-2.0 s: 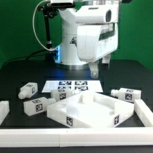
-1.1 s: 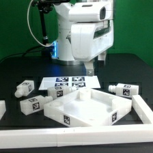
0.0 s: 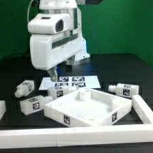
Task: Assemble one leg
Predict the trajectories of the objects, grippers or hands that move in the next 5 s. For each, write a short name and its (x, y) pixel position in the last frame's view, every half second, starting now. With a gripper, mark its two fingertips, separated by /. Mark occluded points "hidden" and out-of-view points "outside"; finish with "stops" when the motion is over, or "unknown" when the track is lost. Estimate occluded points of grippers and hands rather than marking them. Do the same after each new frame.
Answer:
white square tabletop: (88, 108) (88, 108) (88, 108) (88, 108) (88, 108) (89, 108) (93, 109) (96, 111) (104, 112) (105, 113) (107, 113)
gripper: (56, 79)/(67, 72) (78, 87)/(91, 79) (83, 92)/(96, 83) (104, 101)/(115, 93) (102, 102)/(112, 95) (106, 99)/(107, 98) (107, 98)/(107, 97) (106, 98)/(107, 97) (104, 100)/(104, 99) stops

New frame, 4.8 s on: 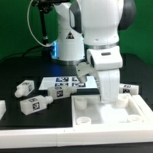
gripper: (104, 101)/(104, 100) (104, 102)/(102, 97) (91, 88)/(96, 79) (87, 85)/(99, 77) (69, 76)/(92, 71) (68, 74)/(91, 72) (59, 73)/(76, 75) (54, 73)/(67, 74) (50, 76)/(60, 78) (49, 81)/(56, 86) (52, 84)/(59, 90)

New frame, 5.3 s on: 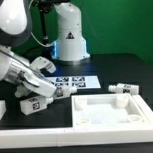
white table leg with markers: (61, 92) (60, 90) (74, 81) (88, 71) (97, 66) (108, 68) (123, 71) (129, 73) (125, 76) (134, 93) (135, 98)
gripper: (52, 87)/(60, 93) (54, 89)/(58, 92) (73, 76)/(77, 78) (80, 73)/(86, 74) (91, 63)/(99, 62) (104, 67)/(114, 67) (123, 66)/(136, 65) (122, 69)/(136, 69) (118, 72)/(132, 71) (126, 86)/(140, 86) (128, 92)/(142, 91)

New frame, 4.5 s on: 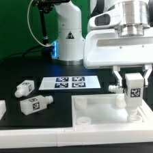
white table leg with markers: (134, 93) (135, 98) (136, 102) (139, 102) (140, 102) (139, 102) (138, 102) (133, 101) (133, 102) (136, 103) (136, 103)
gripper: (126, 86)/(140, 86) (128, 92)/(142, 91) (129, 97)/(142, 96) (132, 98)/(145, 97) (125, 98)/(149, 97) (120, 92)/(151, 92) (116, 97)/(147, 99) (124, 99)/(139, 99) (126, 98)/(139, 101) (127, 100)/(135, 105) (128, 99)/(132, 104)

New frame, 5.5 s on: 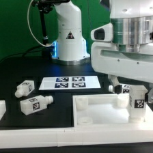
gripper: (122, 93)/(147, 100) (125, 97)/outside (133, 97)/(146, 98) (138, 97)/(147, 101) (139, 97)/(142, 102) (132, 97)/outside (126, 99)/outside (133, 100)/(146, 102) (137, 99)/(144, 104) (141, 100)/(141, 104) (132, 99)/(150, 105)

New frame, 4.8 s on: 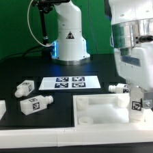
gripper: (137, 99)/(145, 106) (129, 99)/(152, 105) (122, 103)/(149, 107) (129, 103)/(137, 107) (132, 102)/(130, 106) (130, 100)/(134, 109) (126, 100)/(143, 108) (127, 100)/outside (134, 101)/(146, 103) (138, 101)/(141, 106) (143, 102)/(142, 107)

